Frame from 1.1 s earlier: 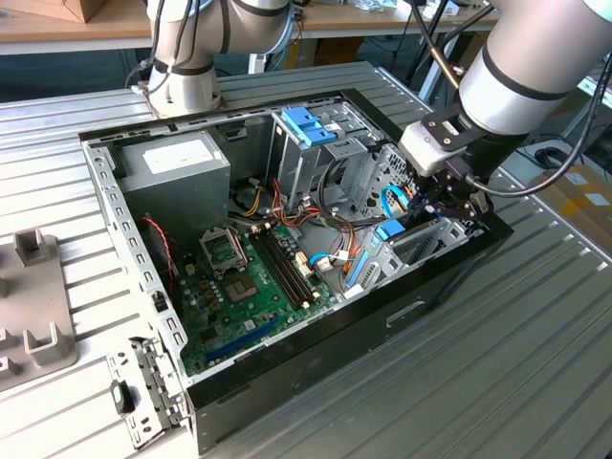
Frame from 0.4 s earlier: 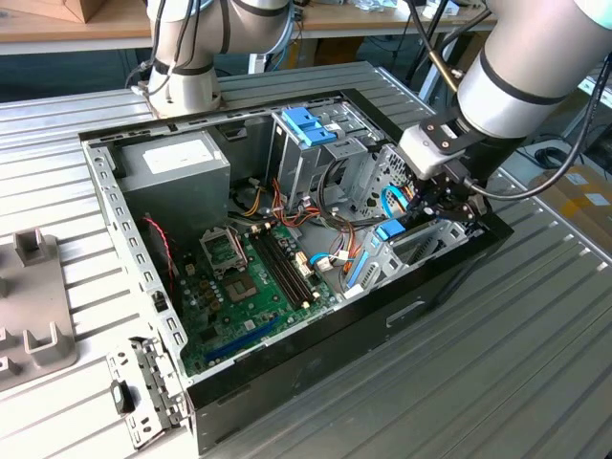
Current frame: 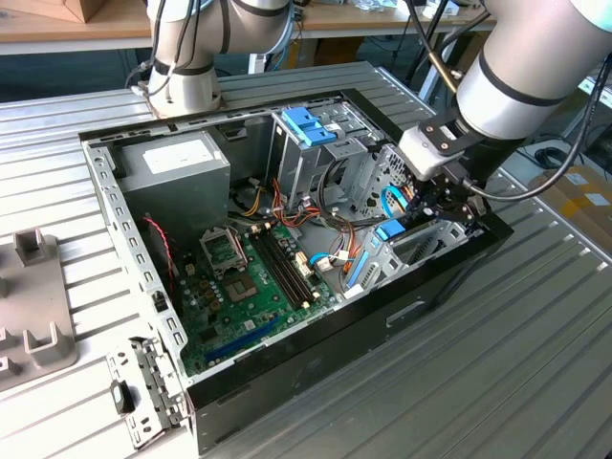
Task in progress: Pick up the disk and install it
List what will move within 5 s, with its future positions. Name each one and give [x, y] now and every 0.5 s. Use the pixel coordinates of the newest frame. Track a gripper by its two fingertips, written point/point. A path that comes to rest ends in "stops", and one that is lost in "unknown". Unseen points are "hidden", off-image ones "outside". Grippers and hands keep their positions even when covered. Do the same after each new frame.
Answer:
gripper: [418, 207]/[421, 211] [418, 207]/[421, 211] [418, 207]/[421, 211] [418, 207]/[421, 211] [415, 204]/[424, 215] [414, 201]/[425, 217] [420, 190]/[432, 206] [425, 192]/[430, 199] [432, 194]/[432, 194] [429, 197]/[429, 198] [428, 199]/[428, 199]

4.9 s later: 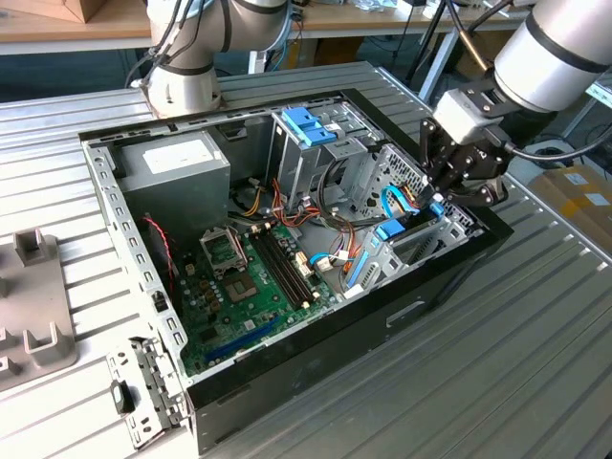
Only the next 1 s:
gripper: [427, 199]/[427, 199] [434, 196]/[434, 196] [440, 194]/[440, 194]

